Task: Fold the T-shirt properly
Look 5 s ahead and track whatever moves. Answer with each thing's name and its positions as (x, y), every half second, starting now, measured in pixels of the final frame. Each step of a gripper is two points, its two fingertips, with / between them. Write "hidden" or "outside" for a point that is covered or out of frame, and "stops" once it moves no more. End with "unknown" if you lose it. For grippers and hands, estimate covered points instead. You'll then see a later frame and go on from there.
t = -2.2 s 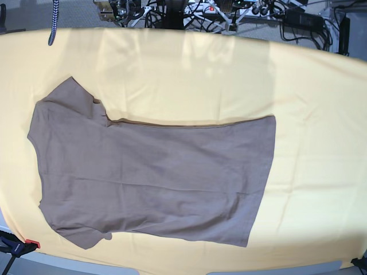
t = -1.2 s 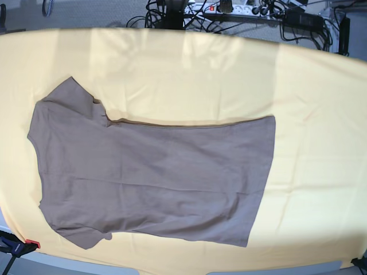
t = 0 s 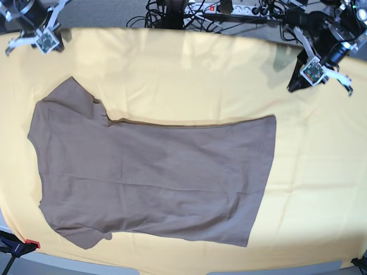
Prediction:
grey T-shirt: (142, 172) (142, 172) (142, 172) (142, 173) (142, 174) (143, 156) (146, 133) (148, 111) (148, 117) (148, 123) (149, 128)
robot's left gripper: (290, 88)/(290, 88) (276, 106)/(270, 85) (267, 136)/(264, 114) (254, 133)/(254, 128) (255, 131)/(255, 130) (262, 120)/(262, 118) (269, 82)/(269, 80) (276, 44)/(276, 42) (263, 73)/(263, 71) (255, 101)/(255, 99) (263, 114)/(263, 113)
robot's right gripper: (67, 53)/(66, 54) (81, 74)/(63, 90) (84, 75)/(67, 91) (75, 83)/(60, 97) (77, 94)/(76, 96) (72, 69)/(71, 70) (59, 42)/(58, 44) (60, 24)/(59, 26) (66, 53)/(65, 55) (57, 89)/(56, 91) (56, 100)/(54, 101)

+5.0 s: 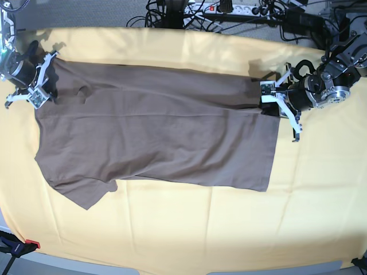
grey T-shirt: (149, 128) (149, 129) (149, 130) (149, 130) (149, 131) (149, 131) (148, 132) (148, 132) (148, 131) (153, 122) (152, 106)
robot's left gripper: (263, 114)/(263, 113) (263, 116)/(263, 114) (263, 118)/(263, 113) (275, 112)/(277, 92) (276, 95)/(281, 75) (272, 104)/(274, 84) (267, 112)/(267, 104) (269, 110)/(269, 106) (269, 118)/(269, 115) (277, 94)/(278, 91) (284, 79)/(284, 76)
robot's right gripper: (56, 100)/(54, 101) (58, 110)/(56, 112) (61, 109)/(54, 114) (69, 88)/(58, 104) (54, 62)/(44, 78) (51, 68)/(40, 83) (51, 68)/(40, 83) (45, 76)/(35, 91) (42, 78)/(32, 92) (39, 72)/(38, 74) (36, 49)/(35, 52)

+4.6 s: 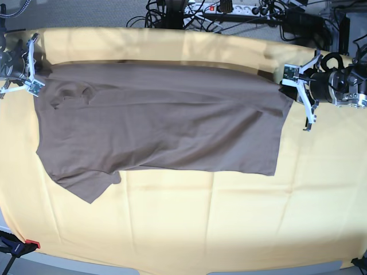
grey T-shirt: (154, 120) (152, 102) (152, 98) (153, 96) (153, 96) (153, 96) (153, 96) (154, 97) (155, 103) (158, 112) (158, 116)
robot's left gripper: (282, 89)/(283, 86) (283, 72)/(284, 70) (288, 80)/(291, 63) (304, 134)/(299, 113) (306, 159)/(296, 152) (251, 131)/(244, 126) (249, 134)/(248, 134) (249, 137)/(249, 137) (249, 137)/(249, 137) (251, 159)/(251, 159) (253, 175)/(253, 175)
robot's right gripper: (39, 68)/(38, 70) (35, 46)/(34, 48) (37, 37)/(28, 55) (22, 69)/(11, 87) (17, 98)/(2, 115) (21, 99)/(6, 114) (30, 134)/(12, 141) (40, 170)/(28, 168) (66, 172)/(59, 169) (51, 188)/(49, 188) (58, 196)/(56, 196)

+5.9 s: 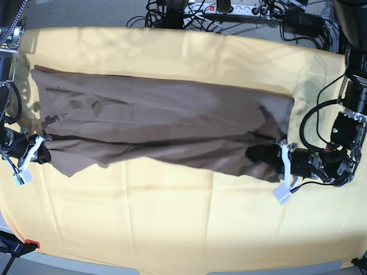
grey T-shirt: (159, 123) (157, 116) (156, 112) stops
robot's left gripper: (249, 153)/(248, 153) (252, 117)/(252, 116) (263, 122)/(256, 111) (263, 122)/(256, 110) (263, 122)/(256, 110) (263, 122)/(256, 110) (263, 122)/(256, 110) (271, 123)/(264, 111) (285, 148)/(277, 136) (343, 197)/(339, 194) (347, 182)/(344, 180)
robot's right gripper: (52, 164)/(51, 165) (52, 157)/(51, 157) (59, 154)/(45, 158) (74, 164)/(56, 169) (79, 167)/(75, 169) (82, 167)/(81, 168) (75, 124)/(74, 124) (67, 111)/(66, 112) (68, 110)/(55, 125) (63, 143)/(63, 143) (82, 119)/(81, 120)

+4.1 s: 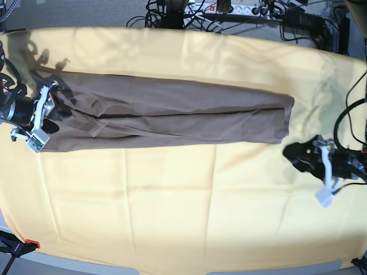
grey T-shirt: (154, 113) (154, 113) (154, 113) (154, 113) (154, 113) (154, 113) (154, 113) (153, 114) (147, 114) (131, 114) (121, 113)
robot's left gripper: (294, 162)/(285, 151) (348, 196)/(345, 194) (347, 182)/(344, 180) (347, 182)/(344, 180) (344, 156)/(333, 150) (315, 115)/(305, 113) (283, 116)/(274, 115) (270, 118)/(269, 118) (263, 139)/(262, 139) (196, 131)/(196, 130) (157, 130)/(156, 129)
robot's right gripper: (74, 117)/(63, 131) (60, 144)/(60, 144) (87, 114)/(86, 114) (74, 127)/(73, 128) (73, 118)/(72, 118) stops

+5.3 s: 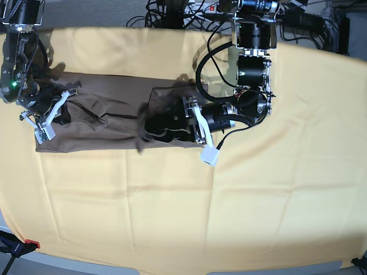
grey T-shirt: (119, 112) (119, 112) (119, 112) (119, 112) (119, 112) (122, 113) (138, 116) (150, 118) (163, 119) (167, 119) (167, 119)
robot's left gripper: (155, 136)/(147, 127) (147, 133)/(147, 132) (200, 152)/(200, 152) (237, 151)/(237, 151) (242, 151)/(242, 151) (254, 151)/(254, 151) (264, 150)/(264, 150) (263, 145)/(263, 145) stops
robot's right gripper: (75, 118)/(74, 118) (78, 135)/(64, 141) (36, 129)/(22, 124) (70, 111)/(61, 109) (73, 105)/(72, 105) (75, 124)/(73, 125) (112, 135)/(110, 137) (170, 133)/(168, 135) (222, 100)/(208, 126) (220, 100)/(207, 127) (209, 121)/(191, 149)

